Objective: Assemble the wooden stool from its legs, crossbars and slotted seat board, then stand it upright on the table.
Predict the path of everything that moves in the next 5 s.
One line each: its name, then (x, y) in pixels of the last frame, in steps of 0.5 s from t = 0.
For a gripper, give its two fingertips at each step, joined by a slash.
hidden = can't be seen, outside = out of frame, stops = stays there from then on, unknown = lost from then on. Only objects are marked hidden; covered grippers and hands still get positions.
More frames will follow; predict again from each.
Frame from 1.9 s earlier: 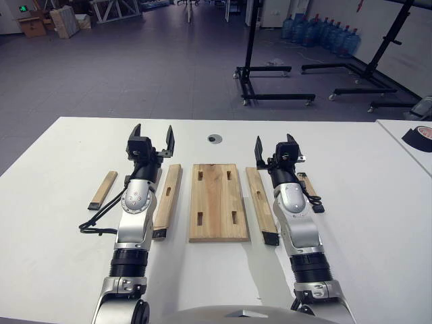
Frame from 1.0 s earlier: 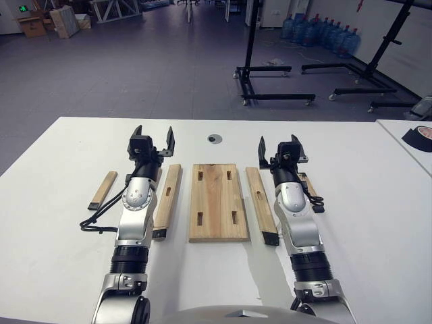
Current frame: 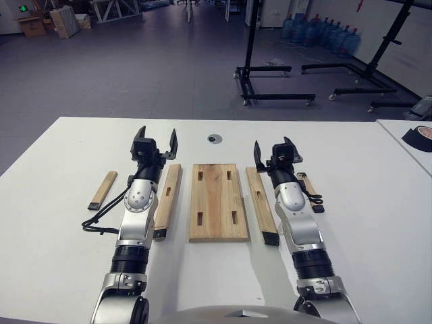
short wooden crossbar: (311, 192) (311, 192) (311, 192) (304, 175) (283, 142) (252, 148) (221, 155) (203, 159) (181, 151) (143, 162) (133, 169)
left gripper: (145, 126)/(174, 128) (135, 129)/(165, 130) (127, 131)/(158, 131) (137, 130)/(159, 128) (166, 130)/(171, 126) (179, 136)/(183, 133) (191, 143)/(195, 140) (198, 147)/(202, 144) (178, 141)/(182, 138) (141, 152)/(146, 150) (130, 159)/(136, 158)
right gripper: (256, 140)/(284, 136) (293, 175)/(323, 174) (307, 194)/(331, 195) (301, 183)/(317, 182) (283, 151)/(295, 147) (255, 160)/(265, 153) (227, 168)/(235, 159) (209, 172)/(217, 162) (222, 173)/(235, 155) (238, 150)/(258, 141) (241, 147)/(263, 141)

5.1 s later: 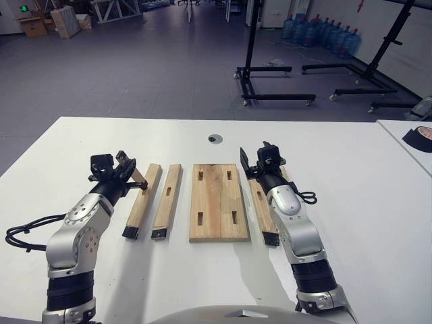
left gripper: (129, 160)/(135, 159) (130, 166)/(136, 164) (132, 167)/(139, 166) (128, 171)/(141, 169) (122, 166)/(140, 163) (118, 139)/(138, 139) (107, 119)/(136, 120) (109, 115)/(137, 114) (120, 120)/(146, 118) (112, 113)/(138, 111) (107, 142)/(133, 141)
right gripper: (241, 147)/(263, 141) (241, 147)/(263, 140) (239, 147)/(261, 140) (238, 147)/(261, 139) (238, 146)/(261, 139) (238, 145)/(261, 138) (236, 143)/(259, 136) (234, 143)/(256, 136) (233, 143)/(255, 135) (233, 142)/(256, 135) (237, 145)/(260, 137)

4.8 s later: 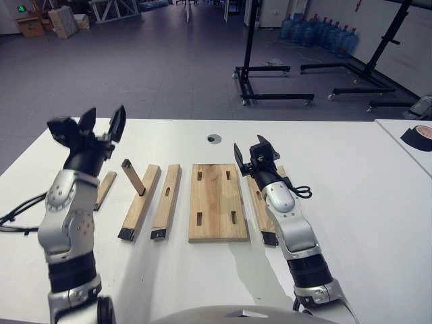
short wooden crossbar: (134, 177) (136, 178) (136, 178) (133, 177) (135, 159) (154, 156) (182, 168) (194, 161) (217, 144) (232, 129) (214, 148)
slotted wooden leg: (140, 202) (143, 202) (144, 199) (142, 197) (160, 179) (191, 179) (223, 193) (234, 186) (254, 166) (260, 138) (244, 153)
left gripper: (95, 107)/(123, 105) (125, 196)/(149, 196) (127, 205)/(150, 205) (127, 209)/(147, 209) (148, 194)/(165, 193) (178, 197)/(194, 201) (197, 214)/(212, 223) (196, 201)/(205, 207) (190, 190)/(196, 194) (178, 185)/(191, 196) (179, 181)/(195, 192)
right gripper: (235, 142)/(257, 135) (240, 148)/(264, 140) (238, 149)/(261, 141) (237, 150)/(260, 142) (234, 146)/(247, 141) (227, 151)/(229, 148) (224, 162)/(221, 158) (236, 161)/(231, 156) (252, 150)/(250, 143) (248, 138)/(256, 126) (231, 159)/(236, 143)

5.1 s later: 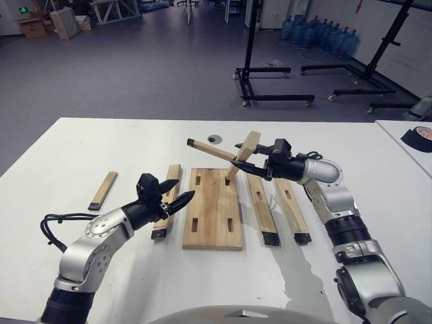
short wooden crossbar: (212, 151) (214, 159) (214, 162) (210, 164) (208, 163) (208, 163) (206, 164) (204, 166) stops
slotted wooden leg: (243, 155) (247, 160) (247, 162) (242, 165) (240, 165) (240, 165) (238, 166) stops
slotted wooden seat board: (213, 209) (209, 217) (210, 225) (207, 232) (205, 233) (205, 233) (204, 233) (201, 235) stops
left gripper: (180, 180)/(195, 191) (182, 186)/(197, 198) (183, 190)/(198, 202) (185, 200)/(200, 214) (188, 203)/(203, 217) (187, 202)/(202, 216) (185, 202)/(201, 214) (184, 201)/(200, 211) (186, 200)/(204, 207) (187, 197)/(205, 203) (185, 190)/(203, 195)
right gripper: (230, 161)/(235, 145) (237, 165)/(238, 150) (237, 166)/(238, 152) (234, 166)/(233, 155) (228, 174)/(229, 160) (258, 133)/(265, 116) (233, 129)/(241, 114) (256, 85)/(267, 76) (275, 148)/(296, 143) (286, 204)/(311, 203) (287, 203)/(307, 203)

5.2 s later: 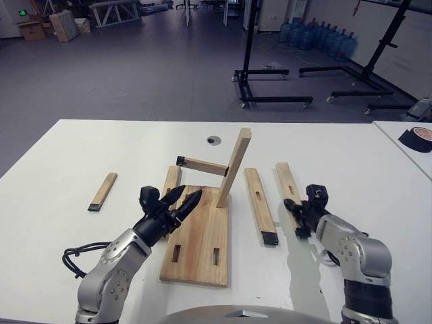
short wooden crossbar: (203, 166) (203, 166) (203, 166) (203, 166) (203, 166) (203, 166) (204, 167) (207, 170) stops
slotted wooden seat board: (200, 236) (200, 236) (200, 236) (200, 236) (200, 236) (200, 236) (205, 237) (219, 240) (227, 243) (224, 243) (223, 243)
slotted wooden leg: (293, 200) (252, 152) (213, 205) (212, 215) (198, 200) (159, 178) (155, 176) (162, 183) (169, 183) (170, 182) (173, 181)
left gripper: (185, 185)/(202, 190) (200, 178)/(201, 192) (207, 181)/(209, 198) (205, 185)/(207, 196) (192, 173)/(195, 183) (161, 159)/(167, 171) (158, 160)/(167, 171) (165, 166)/(173, 178) (172, 167)/(180, 181) (175, 167)/(182, 182) (179, 165)/(185, 181)
right gripper: (284, 200)/(302, 200) (259, 180)/(267, 165) (226, 231)/(230, 208) (221, 236)/(226, 216) (222, 231)/(226, 210) (215, 241)/(221, 215) (223, 258)/(221, 226) (243, 259)/(235, 227) (253, 261)/(245, 229) (249, 262)/(241, 230) (247, 263)/(239, 230)

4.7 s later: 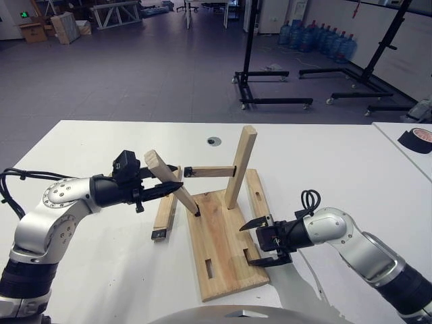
short wooden crossbar: (210, 171) (210, 171) (210, 171) (211, 171) (215, 173) (219, 174) (222, 175) (226, 176) (231, 177) (236, 179) (237, 181)
slotted wooden leg: (241, 167) (241, 167) (241, 167) (242, 167) (246, 168) (250, 168) (254, 168) (257, 169) (261, 169) (265, 169) (267, 171)
slotted wooden seat board: (223, 243) (223, 243) (223, 243) (223, 244) (226, 243) (229, 243) (232, 243) (235, 243) (239, 243) (243, 244) (246, 247)
slotted wooden leg: (171, 182) (174, 180) (176, 177) (178, 174) (183, 175) (188, 175) (191, 176) (195, 176) (200, 177) (205, 178) (205, 181)
left gripper: (178, 167)/(184, 184) (180, 164)/(186, 179) (182, 161)/(189, 174) (184, 157)/(191, 169) (189, 159)/(196, 171) (195, 160)/(201, 174) (199, 161)/(206, 175) (198, 164)/(206, 178) (191, 171)/(201, 184) (185, 178)/(197, 191) (168, 147)/(181, 157)
right gripper: (247, 263)/(239, 230) (247, 263)/(239, 231) (247, 263)/(239, 231) (248, 263)/(239, 232) (240, 251)/(234, 219) (232, 238)/(229, 206) (220, 199)/(225, 168) (212, 153)/(222, 125) (215, 159)/(219, 132) (218, 165)/(216, 138) (229, 193)/(232, 160)

